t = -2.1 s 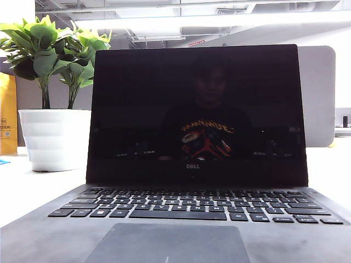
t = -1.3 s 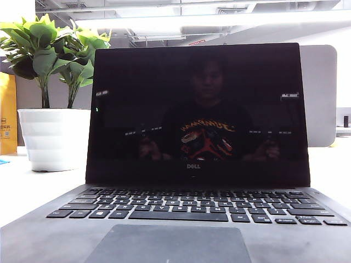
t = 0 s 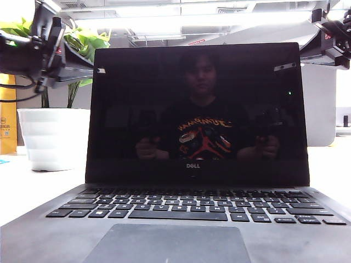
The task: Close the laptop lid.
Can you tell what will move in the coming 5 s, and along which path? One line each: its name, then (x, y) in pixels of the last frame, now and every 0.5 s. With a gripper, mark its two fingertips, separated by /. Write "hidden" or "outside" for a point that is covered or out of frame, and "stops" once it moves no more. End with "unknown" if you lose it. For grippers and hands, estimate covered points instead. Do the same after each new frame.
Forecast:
Dell laptop lid: (197, 116) (197, 115) (197, 112) (196, 104) (194, 105) (191, 144) (189, 206) stops
robot's left gripper: (101, 73)/(101, 73) (106, 73)/(106, 73) (106, 70)/(106, 70) (104, 60)/(104, 60) (102, 76)/(102, 76) (74, 172)/(74, 172) (93, 152)/(93, 152) (81, 73)/(81, 73) outside outside outside
robot's right gripper: (289, 62)/(289, 62) (288, 63)/(288, 63) (285, 64)/(285, 64) (277, 57)/(277, 57) (279, 85)/(279, 85) (297, 166)/(297, 166) (282, 146)/(282, 146) (306, 57)/(306, 57) outside outside outside

